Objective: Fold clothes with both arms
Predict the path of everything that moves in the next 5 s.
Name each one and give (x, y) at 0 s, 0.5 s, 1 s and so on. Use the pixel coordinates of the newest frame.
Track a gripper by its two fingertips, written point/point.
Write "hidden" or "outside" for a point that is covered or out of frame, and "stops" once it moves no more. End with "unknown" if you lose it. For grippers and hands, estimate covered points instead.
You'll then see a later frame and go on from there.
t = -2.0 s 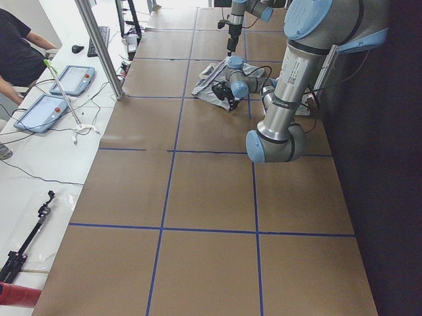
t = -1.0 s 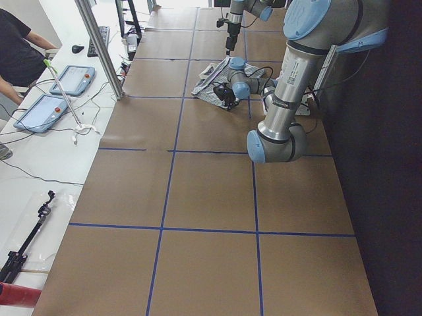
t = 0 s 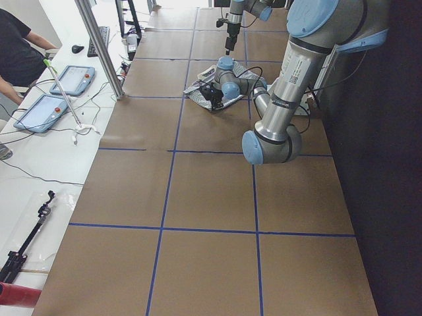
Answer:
striped shirt: (220, 86) (214, 90) (208, 93) (203, 95) (199, 97) (196, 98) stops
robot's left gripper: (213, 110)/(213, 110) (192, 113)/(192, 112) (175, 107)/(175, 107) (163, 109)/(163, 109) (158, 106)/(158, 106) (154, 109)/(154, 106) (153, 112)/(154, 99) (168, 109)/(168, 96) (181, 105)/(181, 93) stops
robot's right gripper: (228, 56)/(232, 52) (227, 57)/(231, 53) (227, 57)/(231, 53) (226, 57)/(231, 53) (226, 57)/(230, 53) (226, 57)/(230, 54) (223, 62)/(228, 58) (218, 75)/(222, 67) (220, 84)/(221, 74) (225, 87)/(224, 76) (226, 88)/(224, 78)

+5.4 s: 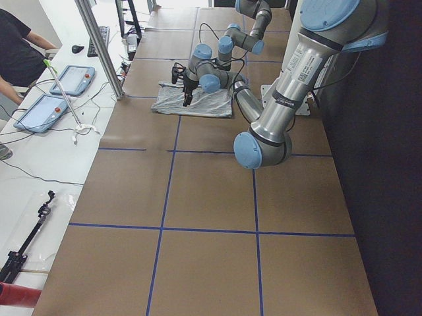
robot's right gripper: (225, 87)/(223, 76) (223, 80)/(222, 69) (221, 77)/(219, 66) (214, 85)/(212, 74) (214, 87)/(212, 76) (215, 87)/(212, 76) (214, 85)/(212, 74) (215, 75)/(212, 64) (210, 73)/(208, 62) (206, 85)/(203, 73) (208, 87)/(205, 75)

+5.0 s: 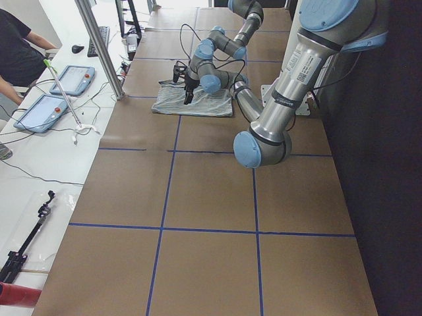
robot's left gripper: (185, 104)/(186, 91) (185, 104)/(186, 91) (185, 104)/(186, 91) (186, 103)/(186, 90) (189, 106)/(189, 93) (189, 113)/(190, 100) (188, 115)/(190, 102) (188, 115)/(189, 102) (187, 113)/(188, 100) (191, 109)/(191, 96) (218, 111)/(211, 100)
robot's right gripper: (207, 87)/(205, 75) (206, 85)/(204, 73) (202, 78)/(200, 67) (196, 68)/(193, 58) (187, 73)/(185, 63) (179, 82)/(177, 71) (178, 86)/(176, 76) (177, 84)/(175, 74) (169, 65)/(165, 55) (172, 63)/(170, 54) (190, 67)/(190, 59)

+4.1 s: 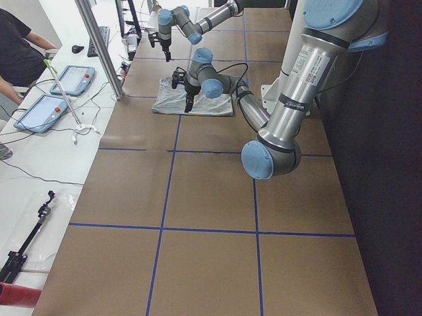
robot's left gripper: (186, 112)/(188, 99) (195, 109)/(194, 95) (222, 112)/(215, 102) (231, 115)/(222, 106) (233, 117)/(224, 108) (232, 116)/(226, 110) (230, 112)/(229, 112) (229, 113)/(229, 112) (229, 111)/(229, 110) (230, 104)/(230, 104) (231, 103)/(230, 103)
robot's right gripper: (168, 63)/(165, 53) (175, 64)/(174, 55) (193, 67)/(194, 59) (202, 66)/(203, 59) (202, 65)/(204, 58) (202, 65)/(204, 58) (202, 65)/(204, 59) (205, 67)/(208, 61) (214, 75)/(220, 69) (226, 85)/(234, 79) (228, 87)/(237, 81)

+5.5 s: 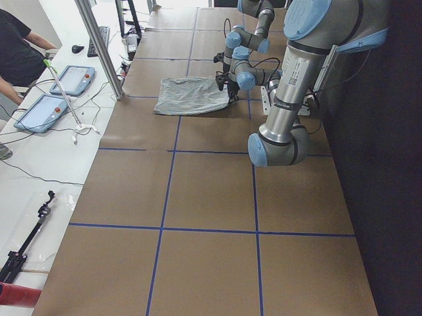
striped shirt: (194, 95) (194, 95) (194, 95) (195, 95) (198, 96) (202, 96) (206, 96) (206, 96) (202, 97) (198, 97) (194, 97)
robot's left gripper: (230, 104)/(230, 103) (231, 104)/(230, 103) (231, 103)/(231, 103) (231, 103)/(231, 103) (231, 103)/(231, 103) (232, 103)/(232, 102) (239, 104)/(239, 104) (244, 102)/(244, 101) (225, 98)/(225, 98) (215, 101)/(215, 100) (193, 101)/(192, 99)
robot's right gripper: (222, 89)/(232, 84) (224, 91)/(234, 84) (226, 91)/(235, 85) (228, 89)/(230, 88) (228, 88)/(228, 87) (229, 87)/(230, 86) (239, 85)/(240, 85) (238, 84)/(238, 84) (220, 81)/(220, 81) (207, 84)/(207, 84) (188, 84)/(190, 83)

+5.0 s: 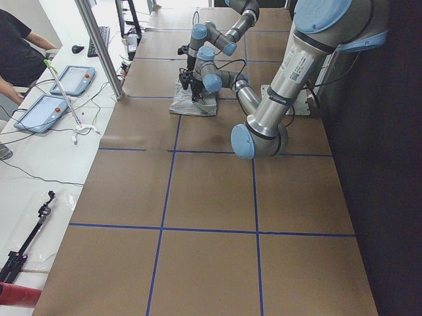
robot's left gripper: (196, 100)/(195, 99) (172, 112)/(169, 103) (167, 113)/(164, 100) (159, 119)/(157, 105) (156, 123)/(155, 108) (157, 122)/(156, 108) (157, 119)/(156, 105) (172, 116)/(171, 102) (185, 115)/(185, 104) (185, 115)/(184, 108) (185, 113)/(184, 109)
robot's right gripper: (191, 83)/(192, 83) (171, 84)/(177, 80) (168, 81)/(175, 74) (182, 83)/(184, 73) (190, 90)/(189, 78) (184, 82)/(182, 70) (176, 71)/(174, 60) (171, 61)/(170, 52) (169, 56)/(169, 47) stops

